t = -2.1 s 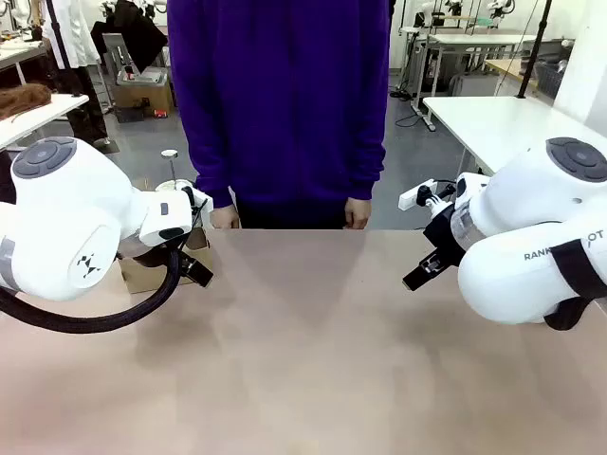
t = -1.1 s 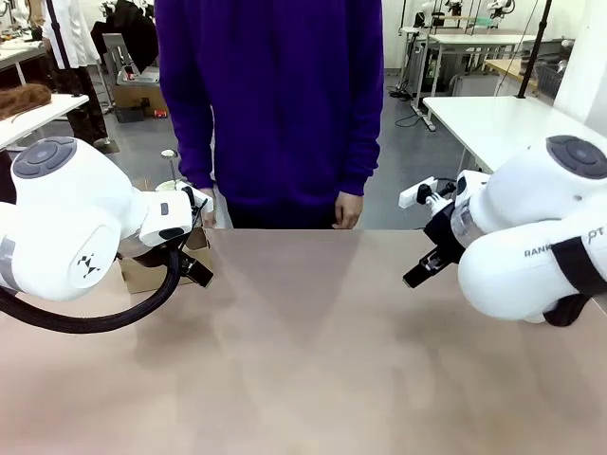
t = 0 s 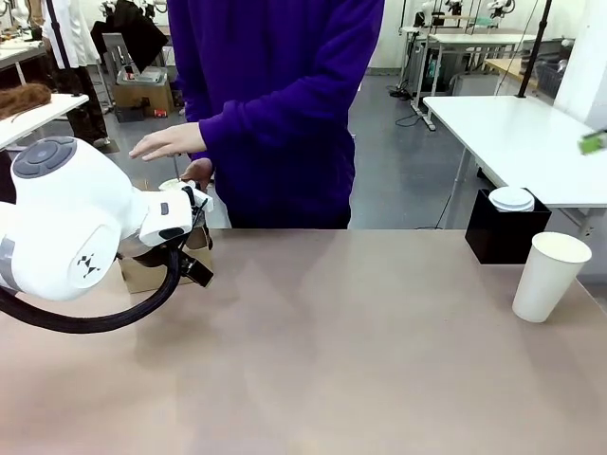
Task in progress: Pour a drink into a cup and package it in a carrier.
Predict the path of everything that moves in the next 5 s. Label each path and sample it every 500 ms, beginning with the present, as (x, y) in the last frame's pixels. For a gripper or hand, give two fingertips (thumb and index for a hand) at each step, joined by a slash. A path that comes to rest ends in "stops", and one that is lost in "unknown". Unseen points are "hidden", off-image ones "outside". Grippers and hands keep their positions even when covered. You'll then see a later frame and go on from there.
white paper cup: (548, 278) (548, 278) (548, 278) (548, 278) (548, 278) (548, 278) (548, 278) (546, 277) (543, 276) (541, 277) (533, 260)
glass French press: (184, 216) (185, 216) (185, 216) (185, 216) (185, 216) (185, 216) (185, 216) (185, 216) (185, 216) (188, 179) (188, 138)
right gripper: (580, 147)/(598, 135) (600, 213)/(600, 196) (598, 216)/(597, 199) outside outside (590, 284)/(586, 255) (561, 295)/(561, 265) (544, 293)/(549, 268) (528, 291)/(537, 270) (523, 289)/(534, 270) (514, 270)/(525, 253)
hand on the right: (145, 158)/(130, 154) (147, 164)/(131, 162) (147, 167)/(131, 167) (150, 174)/(132, 174) (153, 180)/(135, 179) (157, 185)/(141, 180) (161, 188)/(146, 182) (162, 188)/(147, 183) (163, 189)/(147, 185) (175, 143)/(158, 139) (179, 96)/(159, 90)

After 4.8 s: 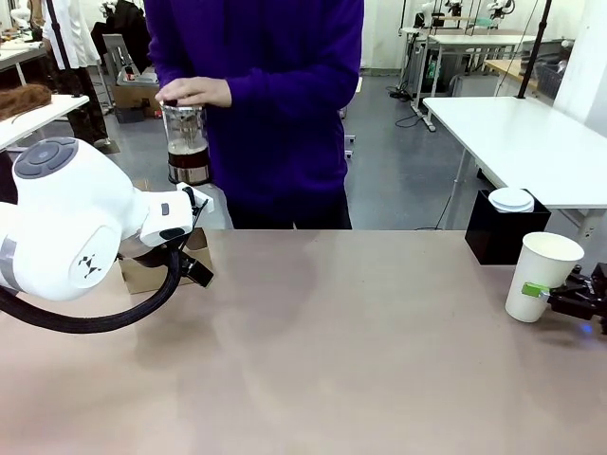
white paper cup: (541, 277) (521, 235) (424, 212) (376, 210) (370, 215) stops
glass French press: (187, 142) (190, 131) (238, 125) (292, 136) (325, 152) (332, 158) (333, 158) (334, 157) (337, 156) (339, 156) (327, 158)
right gripper: (523, 288)/(534, 270) (501, 244)/(512, 228) (404, 219)/(416, 207) (356, 217)/(369, 206) (350, 223)/(363, 210) stops
hand on the left: outside outside (243, 89)/(239, 110) (276, 100)/(275, 118) (321, 117)/(316, 130) (341, 126)/(334, 136) (346, 128)/(340, 136) (351, 125)/(345, 135) (354, 122)/(348, 134) (358, 120)/(350, 132) (340, 120)/(333, 135)
hand on the right: (176, 102)/(156, 98) (183, 86)/(162, 79) (249, 80)/(227, 72) (302, 80)/(299, 88) (336, 96)/(348, 116) (352, 111)/(367, 136) (355, 115)/(373, 142) (355, 116)/(377, 145) (356, 116)/(379, 145) (358, 116)/(382, 144) (342, 117)/(360, 140)

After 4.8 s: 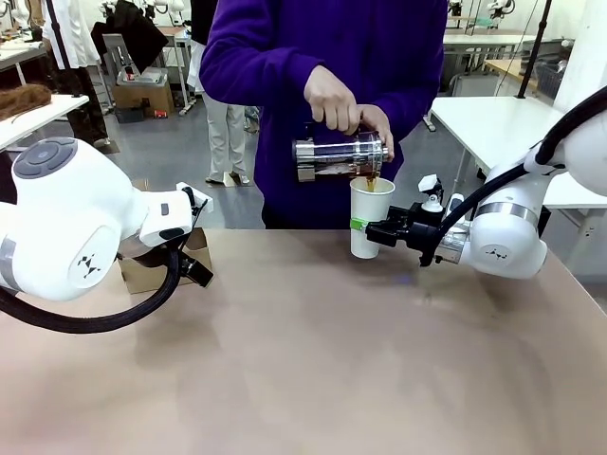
glass French press: (340, 155) (306, 161) (271, 166) (218, 192) (173, 218) stops
white plastic lid: hidden hidden hidden hidden hidden hidden hidden hidden (436, 117) (398, 157) (373, 186)
hand on the left: (359, 118)/(352, 132) (312, 123)/(305, 139) (265, 127)/(258, 146) (219, 154)/(219, 169) (187, 183)/(192, 194) (213, 205)/(210, 214) (249, 214)/(243, 223) (297, 216)/(291, 225) (336, 211)/(337, 239) (349, 204)/(352, 245) (352, 203)/(353, 245)
hand on the right: (358, 116)/(383, 144) (318, 119)/(326, 133) (278, 123)/(268, 122) (220, 151)/(204, 147) (188, 178)/(174, 177) (285, 175)/(283, 188) (393, 175)/(399, 193) (489, 176)/(499, 193) (455, 132)/(468, 147) (391, 144)/(397, 158) (362, 176)/(363, 190)

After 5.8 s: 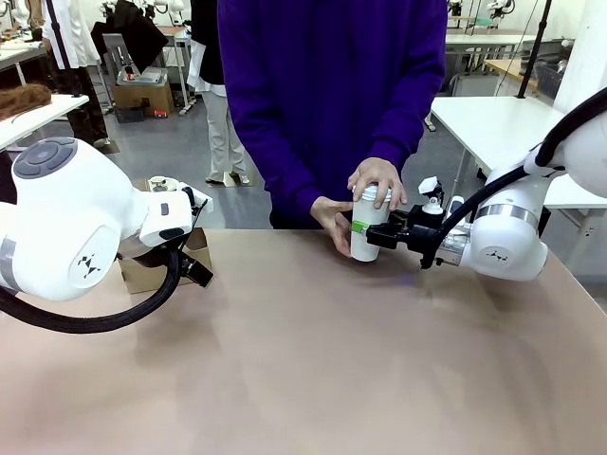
white paper cup: (371, 221) (371, 219) (371, 218) (373, 203) (381, 155) (388, 125) (392, 118) stops
glass French press: (173, 218) (173, 218) (173, 218) (204, 208) (310, 191) hidden hidden hidden hidden hidden hidden
white plastic lid: (376, 191) (374, 188) (374, 187) (377, 170) (385, 114) (391, 77) (396, 66) stops
left gripper: (206, 284)/(187, 265) (206, 284)/(187, 265) (206, 284)/(187, 265) (206, 284)/(187, 265) (206, 284)/(187, 265) (206, 284)/(187, 265) (206, 284)/(187, 265) (207, 284)/(187, 265) (209, 283)/(188, 264) (194, 222)/(154, 212) (162, 173)/(107, 176)
right gripper: (351, 227)/(364, 214) (351, 225)/(364, 213) (351, 225)/(364, 212) (353, 210)/(366, 199) (359, 162)/(372, 154) (365, 133)/(377, 126) (369, 126)/(381, 119) stops
hand on the left: (354, 205)/(354, 246) (268, 204)/(266, 226) (196, 188)/(200, 200) (200, 167)/(210, 178) (297, 159)/(301, 173) outside outside outside outside outside outside
hand on the right: (349, 187)/(356, 200) (373, 194)/(383, 204) (384, 199)/(392, 207) (393, 198)/(398, 207) (393, 190)/(393, 200) outside outside (443, 88)/(455, 92) (473, 77)/(484, 80) outside outside

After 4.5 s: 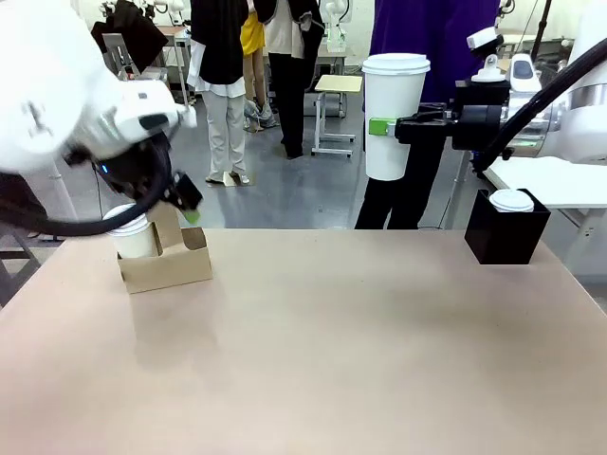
brown cardboard cup carrier: (163, 252) (163, 252) (163, 252) (163, 252) (163, 252) (163, 251) (181, 252) (204, 253) (231, 266) (262, 297) (293, 327)
white paper cup with lid: (135, 242) (135, 242) (135, 242) (135, 242) (135, 242) (134, 242) (150, 242) (171, 242) (196, 255) (228, 284) (261, 314)
left gripper: (194, 222)/(154, 212) (162, 173)/(107, 176) (176, 180)/(126, 189) (166, 188)/(131, 194) (156, 195)/(137, 199) (151, 197)/(144, 199) (169, 194)/(164, 196) (193, 189)/(188, 191) (223, 202)/(217, 203) (261, 239)/(255, 239) (299, 276)/(292, 276)

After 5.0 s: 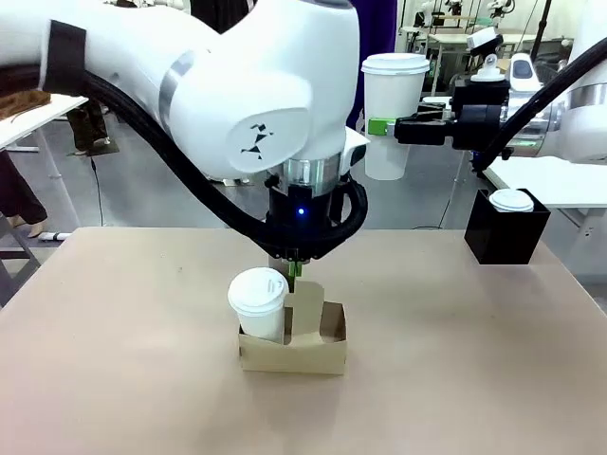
white paper cup: (393, 117) (393, 117) (393, 117) (381, 148) (377, 200) (377, 200) (358, 218) (345, 245) (331, 271) (333, 291) (334, 302)
white plastic lid: (396, 64) (396, 64) (396, 64) (383, 97) (380, 156) (381, 156) (364, 174) (349, 202) (334, 229) (334, 253) (335, 267)
left gripper: (299, 276)/(292, 276) (301, 275)/(293, 275) (305, 271)/(285, 271) (304, 232)/(251, 228) (223, 212)/(189, 193) (221, 217)/(188, 197) (193, 235)/(176, 212) (172, 253)/(166, 227) (150, 271)/(156, 242) stops
right gripper: (368, 126)/(381, 118) (368, 126)/(381, 118) (368, 126)/(381, 118) (363, 157)/(374, 147) (368, 217)/(374, 199) (368, 217)/(374, 199) (351, 236)/(358, 216) (339, 262)/(344, 241) (326, 288)/(331, 265) (329, 311)/(333, 286) (330, 325)/(334, 299)
hand on the left: outside outside (244, 178)/(238, 185) outside (262, 197)/(254, 202) (257, 226)/(249, 232) (239, 233)/(232, 240) (257, 229)/(250, 236) (274, 226)/(267, 231) (271, 226)/(264, 232) (269, 227)/(262, 233)
hand on the right: outside outside outside (348, 189)/(351, 195) outside outside outside outside outside outside (386, 230)/(392, 237)

